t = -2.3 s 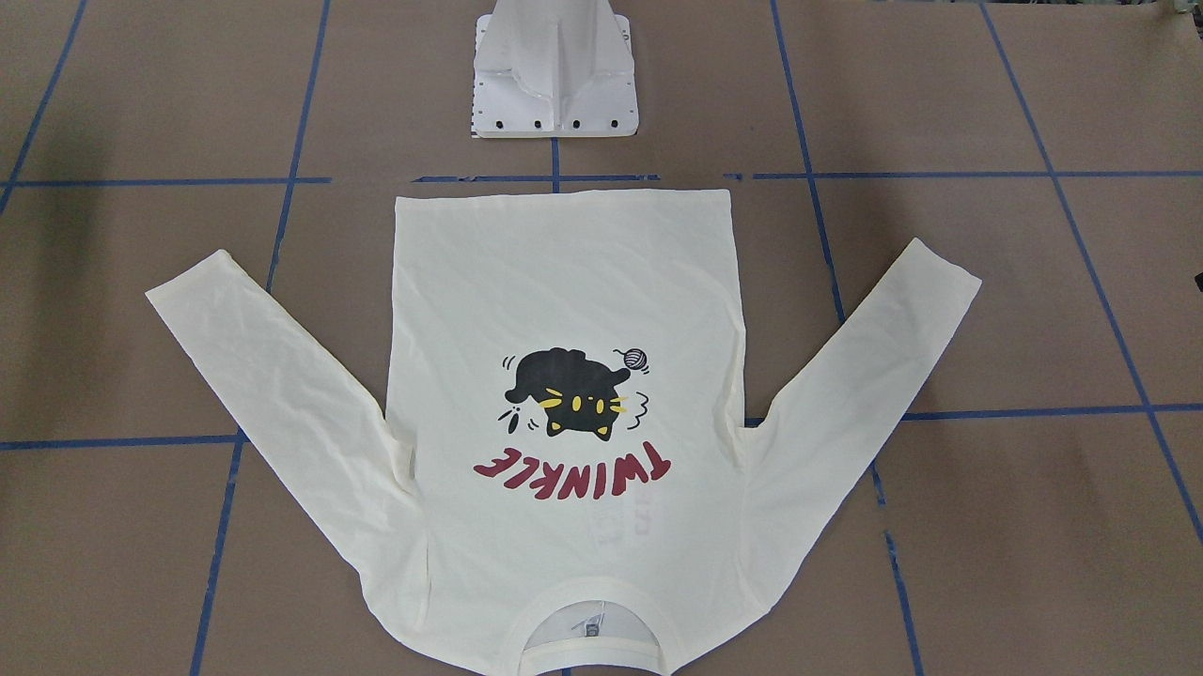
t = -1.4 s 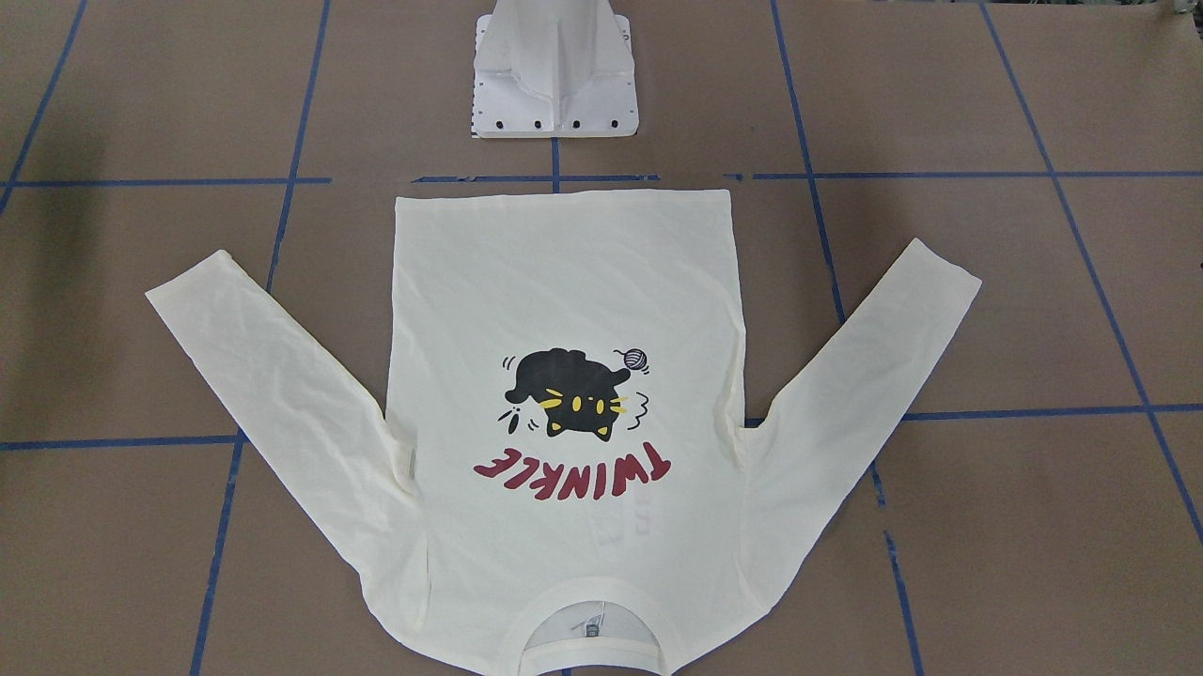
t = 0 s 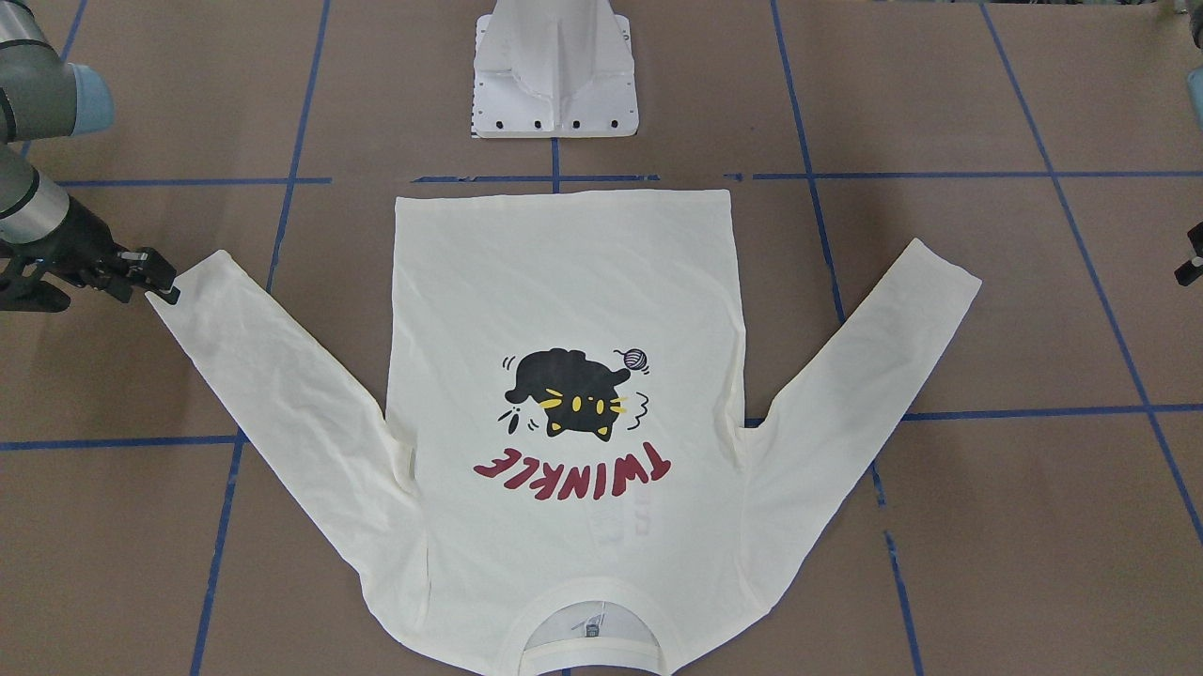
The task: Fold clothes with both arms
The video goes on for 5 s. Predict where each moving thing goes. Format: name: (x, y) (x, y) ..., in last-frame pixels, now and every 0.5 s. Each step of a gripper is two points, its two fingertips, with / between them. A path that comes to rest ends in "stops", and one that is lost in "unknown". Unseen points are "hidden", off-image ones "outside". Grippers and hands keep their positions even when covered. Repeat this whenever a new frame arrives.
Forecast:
cream long-sleeve shirt: (570, 436) (570, 436) (570, 436) (570, 436) (583, 438) (596, 441) (605, 438) stops
robot's right gripper: (179, 300)/(129, 298) (174, 297)/(136, 294) (167, 297)/(143, 295) (179, 287)/(179, 287) (314, 307)/(314, 307) (506, 363)/(505, 363) (693, 374)/(692, 373) (759, 354)/(758, 354) (779, 366)/(779, 366) (780, 381)/(779, 381) (806, 386)/(777, 384)

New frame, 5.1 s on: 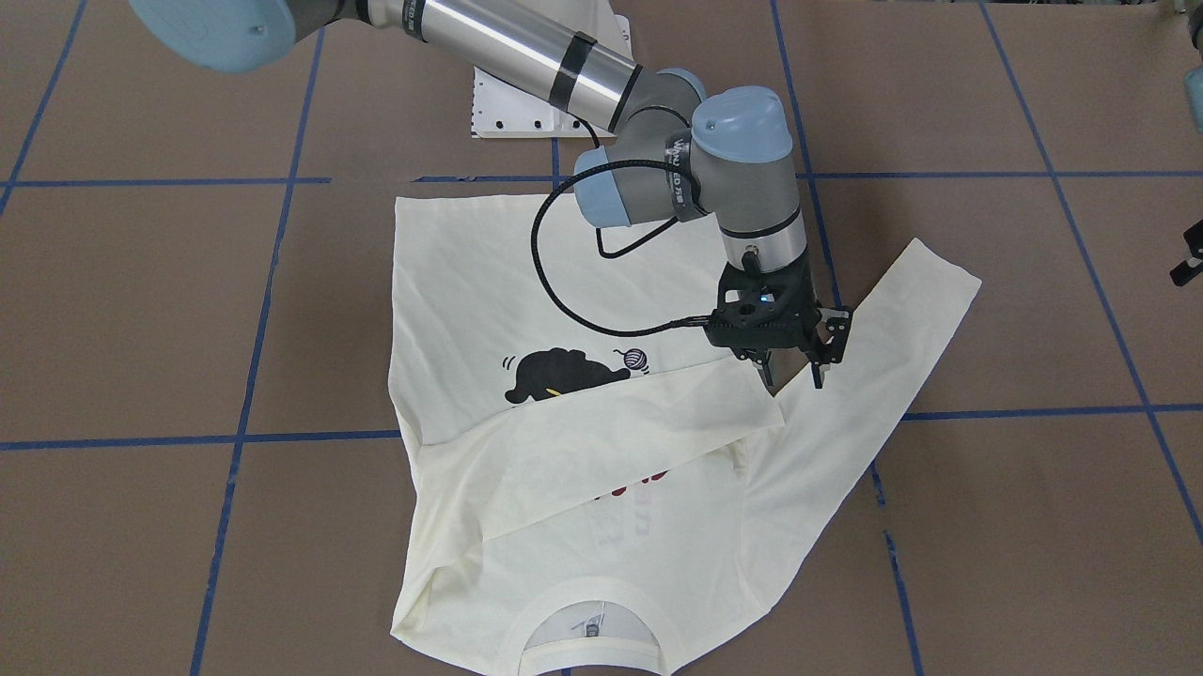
cream long-sleeve shirt: (613, 436) (613, 436) (613, 436) (613, 436) (613, 436) (613, 436) (613, 436) (608, 436) (601, 438) (586, 439) (578, 438)
robot's left gripper: outside/(1174, 281) (1136, 298)/(1077, 288) (1070, 273)/(1018, 264) (1026, 268)/(978, 262) (996, 280)/(956, 275) (988, 286)/(953, 282) (977, 286)/(958, 284) (947, 275)/(946, 274) (817, 305)/(816, 305) (611, 388)/(609, 388) (424, 396)/(422, 396)
robot's right gripper: (817, 383)/(776, 382) (780, 371)/(716, 368) (580, 352)/(519, 347) (417, 330)/(366, 321) (388, 328)/(338, 317) (388, 323)/(339, 314) (384, 314)/(335, 305) (375, 314)/(326, 305) (292, 313)/(247, 302) (188, 308)/(142, 301) (147, 307)/(103, 299)

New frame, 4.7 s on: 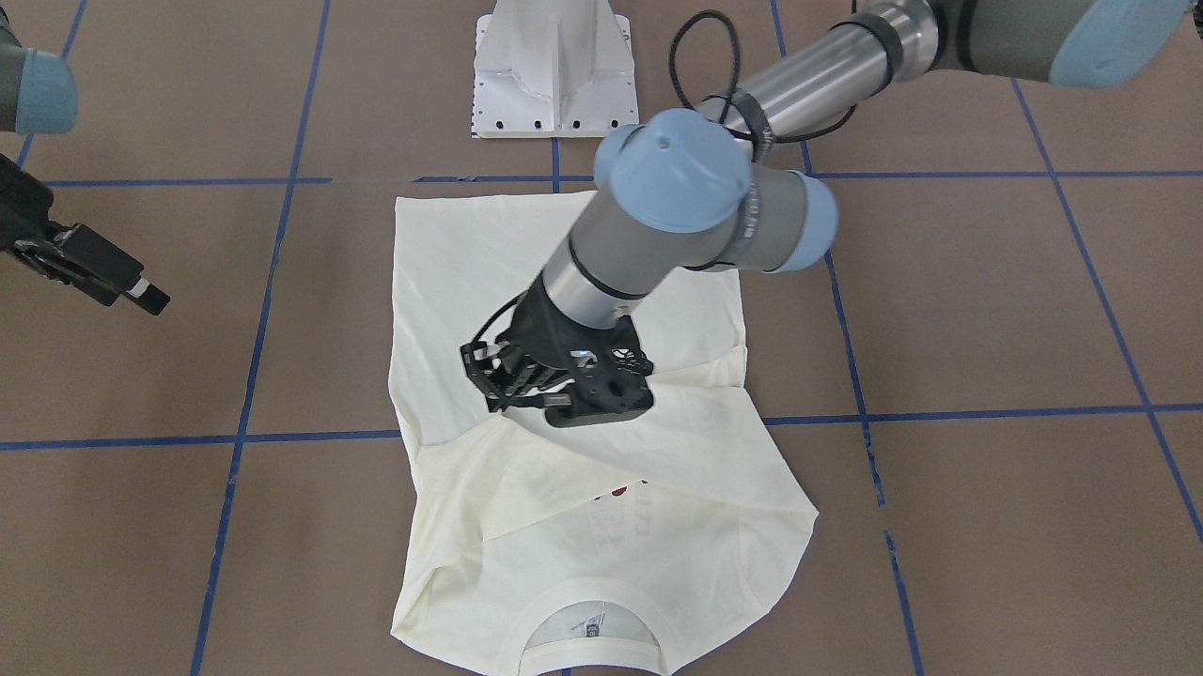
robot's left gripper: (505, 406)/(503, 406) (420, 400)/(418, 400) (426, 390)/(395, 389) (568, 338)/(513, 330) (672, 320)/(621, 308) (682, 320)/(631, 309) (683, 320)/(632, 310) (687, 321)/(636, 310) (695, 286)/(647, 282) (727, 208)/(685, 213) (727, 188)/(693, 196)
robot's right gripper: (165, 308)/(120, 301) (145, 307)/(101, 300) (150, 308)/(106, 300) (323, 275)/(274, 262) (443, 195)/(400, 181) (437, 199)/(400, 183) (418, 209)/(393, 196) (407, 203)/(405, 202) (407, 195)/(406, 194) (396, 191)/(396, 190) (396, 189)/(395, 188)

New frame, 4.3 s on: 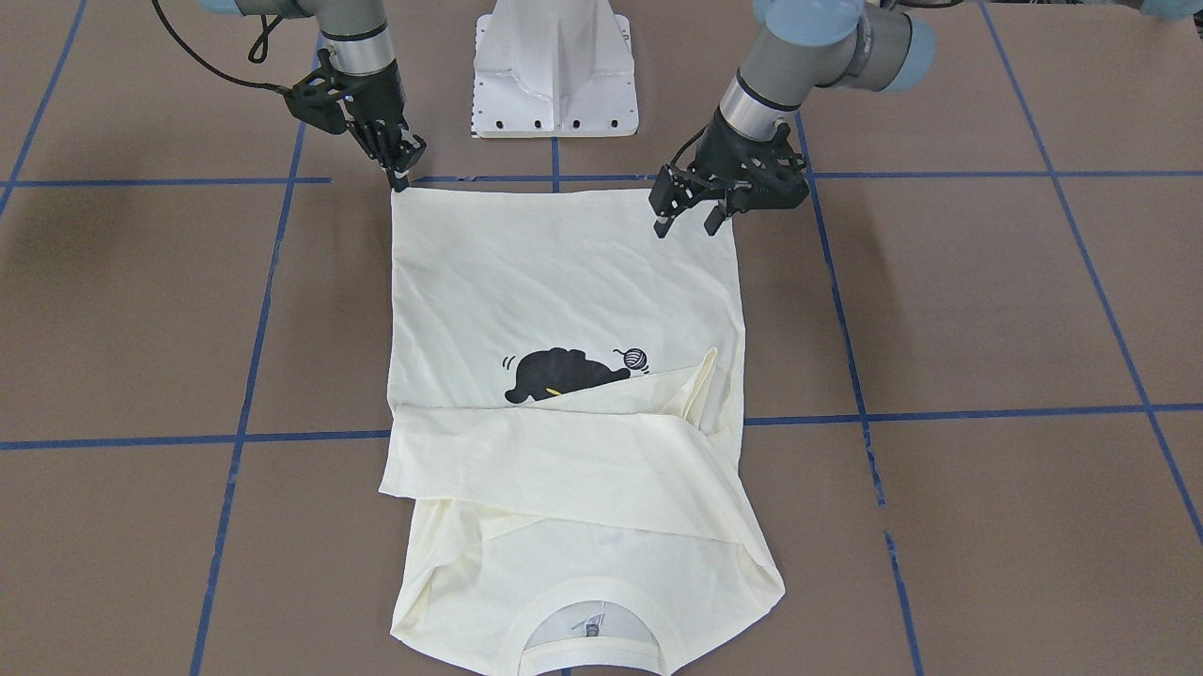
cream long-sleeve shirt: (573, 434) (573, 433) (572, 432) (571, 432) (571, 432) (570, 413) (568, 390) (568, 407) (568, 424) (568, 438) (571, 444)
robot's left gripper: (706, 235)/(660, 236) (728, 191)/(690, 198) (728, 188)/(695, 196) (728, 191)/(697, 199) (720, 194)/(706, 198) (711, 190)/(710, 190) (726, 136)/(725, 136) (696, 125)/(696, 125) (717, 215)/(717, 215) (770, 317)/(769, 318) (774, 432)/(773, 432)
robot's right gripper: (401, 191)/(400, 191) (395, 190)/(394, 189) (396, 189)/(395, 188) (396, 189)/(395, 188) (396, 189)/(395, 188) (398, 185)/(397, 185) (393, 141)/(393, 141) (389, 132)/(388, 132) (365, 203)/(364, 202) (345, 321)/(344, 321) (367, 443)/(366, 442)

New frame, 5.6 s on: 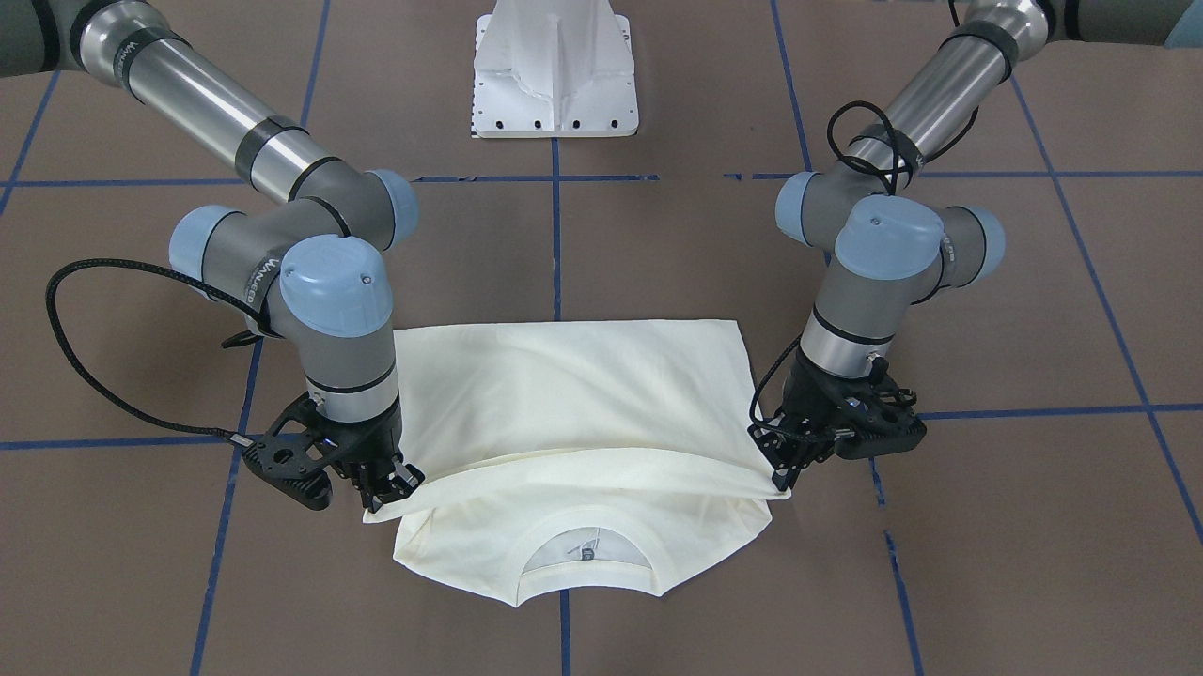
robot's left gripper: (781, 487)/(780, 487) (795, 487)/(794, 487) (810, 481)/(791, 484) (806, 479)/(778, 482) (808, 480)/(779, 482) (810, 484)/(782, 484) (815, 487)/(787, 487) (825, 494)/(796, 495) (831, 499)/(802, 500) (837, 503)/(809, 504) (842, 506)/(815, 508)
robot's right gripper: (376, 505)/(375, 504) (380, 517)/(378, 516) (382, 526)/(369, 518) (394, 491)/(359, 470) (394, 421)/(360, 395) (405, 383)/(372, 356) (413, 363)/(380, 338) (398, 355)/(368, 332) (403, 351)/(375, 330) (405, 351)/(378, 330) (395, 345)/(388, 341)

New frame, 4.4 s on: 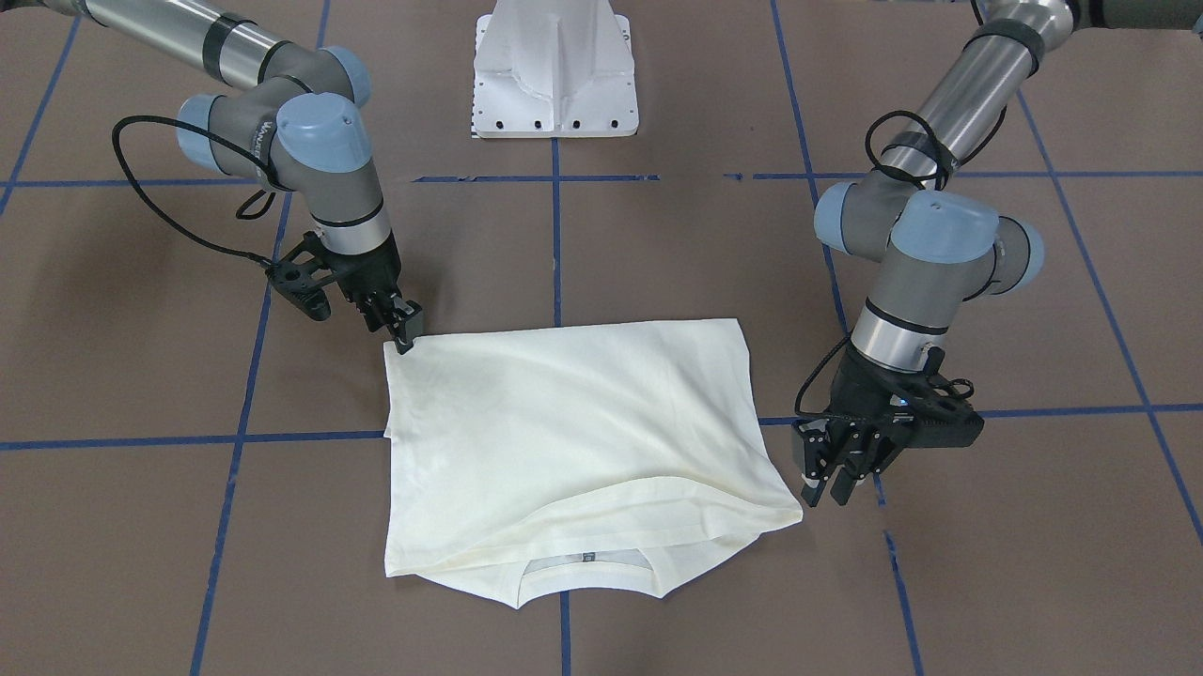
cream long-sleeve shirt: (579, 454) (568, 444) (558, 433) (515, 364) (452, 256) (447, 246) (447, 246) (452, 249) (460, 254) (467, 259) (491, 299)
robot's left gripper: (836, 502)/(808, 504) (841, 505)/(813, 506) (847, 510)/(819, 511) (794, 466)/(767, 462) (752, 377)/(723, 367) (704, 298)/(659, 291) (650, 243)/(607, 248) (636, 249)/(607, 255) (636, 257)/(613, 262) (632, 270)/(630, 270) (666, 329)/(664, 329)
robot's right gripper: (405, 351)/(378, 330) (399, 348)/(384, 337) (391, 335)/(391, 335) (382, 205)/(382, 205) (406, 66)/(406, 66) (413, 96)/(382, 84) (382, 171)/(337, 146) (373, 206)/(326, 181) (371, 208)/(325, 183) (370, 210)/(324, 184) (381, 214)/(335, 189)

